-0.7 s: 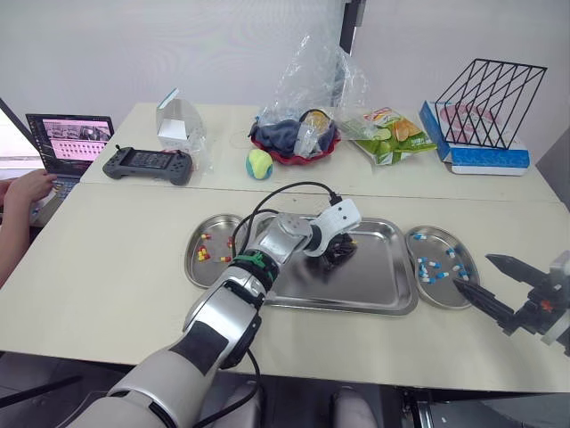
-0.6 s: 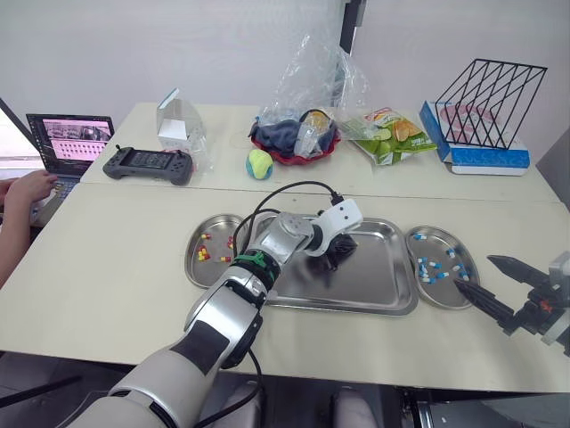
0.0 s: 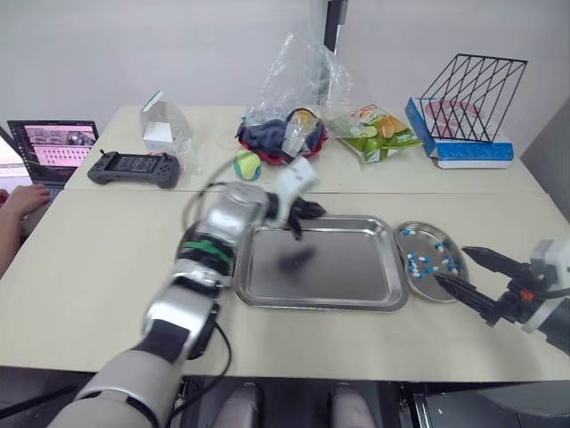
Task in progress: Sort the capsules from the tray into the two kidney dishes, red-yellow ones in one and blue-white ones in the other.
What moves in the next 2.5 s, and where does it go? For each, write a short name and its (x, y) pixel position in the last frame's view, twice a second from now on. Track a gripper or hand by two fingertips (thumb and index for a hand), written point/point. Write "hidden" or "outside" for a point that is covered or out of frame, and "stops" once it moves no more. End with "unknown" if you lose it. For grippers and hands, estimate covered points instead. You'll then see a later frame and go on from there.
red-yellow capsule: hidden hidden (206, 246) (203, 260) (202, 271) (208, 268)
left gripper: (325, 210)/(326, 212) (204, 214)/(204, 216) (208, 245)/(208, 249) (150, 235)/(164, 247) (96, 232)/(125, 250) (64, 251)/(103, 266)
right gripper: (461, 249)/(433, 274) (425, 235)/(406, 262) (416, 234)/(400, 265) (443, 231)/(426, 260) (481, 232)/(459, 257) (544, 244)/(509, 259)
human hand: (37, 187)/(50, 190) (18, 180)/(28, 188) (15, 181)/(26, 190) (17, 185)/(28, 192) (20, 189)/(31, 195) (27, 193)/(38, 201)

